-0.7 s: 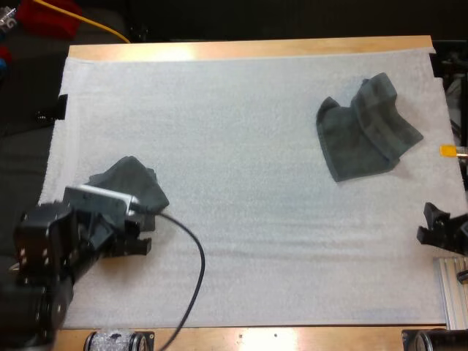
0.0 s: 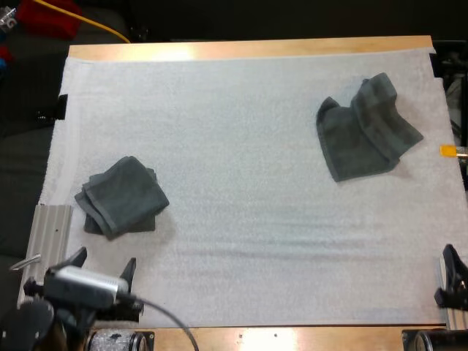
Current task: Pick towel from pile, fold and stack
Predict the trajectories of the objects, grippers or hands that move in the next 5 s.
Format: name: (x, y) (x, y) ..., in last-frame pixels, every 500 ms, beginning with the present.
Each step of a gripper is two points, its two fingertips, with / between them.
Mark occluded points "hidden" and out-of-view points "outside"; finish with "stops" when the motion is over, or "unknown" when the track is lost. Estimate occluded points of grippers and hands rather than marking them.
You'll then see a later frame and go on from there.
robot's left gripper: (87, 257)/(130, 261) (82, 292)/(126, 298) (92, 303)/(134, 308) (92, 268)/(134, 274) (103, 255)/(143, 261) stops
robot's right gripper: (449, 255)/outside (453, 285)/outside (453, 286)/outside (451, 262)/outside (439, 254)/outside (428, 254)/outside stops

